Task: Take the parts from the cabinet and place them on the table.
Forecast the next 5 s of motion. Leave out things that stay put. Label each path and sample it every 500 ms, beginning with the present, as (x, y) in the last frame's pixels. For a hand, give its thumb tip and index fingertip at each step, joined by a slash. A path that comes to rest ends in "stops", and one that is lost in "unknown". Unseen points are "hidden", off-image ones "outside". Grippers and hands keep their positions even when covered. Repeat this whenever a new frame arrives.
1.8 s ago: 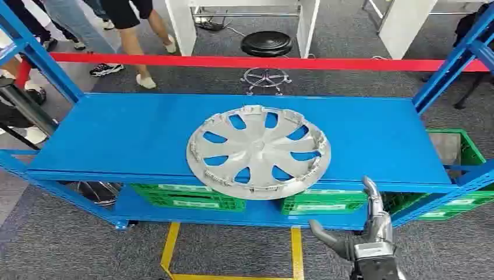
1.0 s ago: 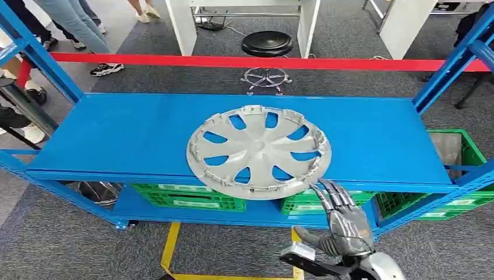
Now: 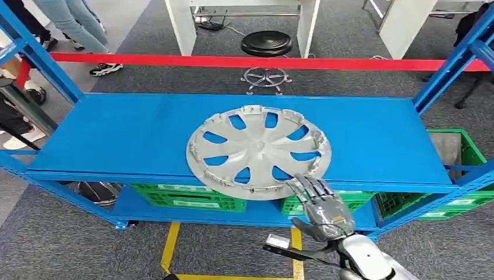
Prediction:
gray plastic hubcap: (259, 152) (259, 152) (259, 152) (260, 155) (256, 155) (247, 145) (247, 145) (275, 143) (297, 144) (299, 144) (309, 148)
right robot hand: (293, 220)/(286, 182) (279, 213)/(267, 177) (269, 207)/(253, 172) (270, 200)/(257, 176) (272, 201)/(261, 190) (273, 209)/(259, 196) (274, 211)/(259, 198) (294, 222)/(294, 202) (309, 228)/(314, 205) (313, 230)/(316, 207) (321, 235)/(325, 212)

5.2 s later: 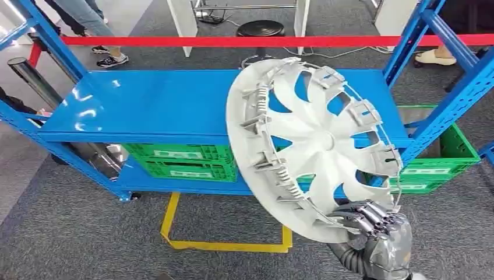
gray plastic hubcap: (313, 150) (316, 153) (326, 151) (333, 151) (340, 152) (356, 151) (372, 149) (385, 143) (394, 141) (398, 140) (403, 138)
right robot hand: (324, 237)/(329, 214) (326, 239)/(330, 217) (334, 237)/(339, 215) (339, 239)/(345, 217) (344, 241)/(351, 218) (353, 241)/(362, 218) (361, 241)/(372, 217) (368, 241)/(380, 217) (374, 241)/(386, 217) (376, 241)/(389, 217) (379, 240)/(393, 216)

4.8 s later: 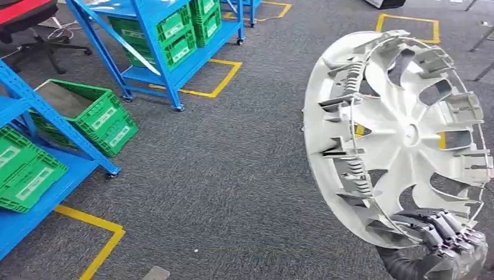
gray plastic hubcap: (399, 139) (409, 137) (411, 137) (413, 136) (415, 134) (417, 135) (417, 138) (417, 141) (411, 146) (387, 156) (377, 161)
right robot hand: (377, 241)/(390, 217) (381, 240)/(397, 216) (382, 240)/(398, 216) (383, 240)/(399, 216) (383, 239)/(400, 215) (384, 239)/(401, 215) (385, 240)/(401, 216) (387, 242)/(401, 218) (385, 244)/(397, 220) (373, 245)/(381, 221) (366, 248)/(372, 225)

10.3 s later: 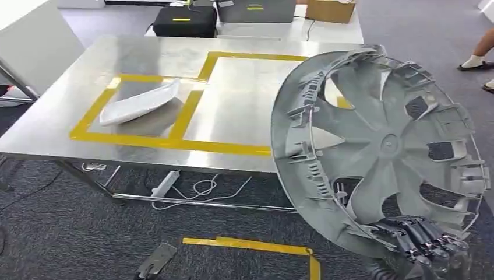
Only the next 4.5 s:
gray plastic hubcap: (379, 154) (374, 155) (377, 155) (374, 157) (388, 163) (410, 169) (416, 164) (388, 156) (339, 151) (299, 147)
right robot hand: (370, 248)/(373, 225) (367, 248)/(370, 224) (369, 249)/(371, 225) (366, 249)/(369, 224) (387, 241)/(391, 218) (420, 225)/(425, 205) (428, 206)/(434, 189) (397, 192)/(398, 177) (348, 183)/(340, 170) (308, 176)/(294, 165)

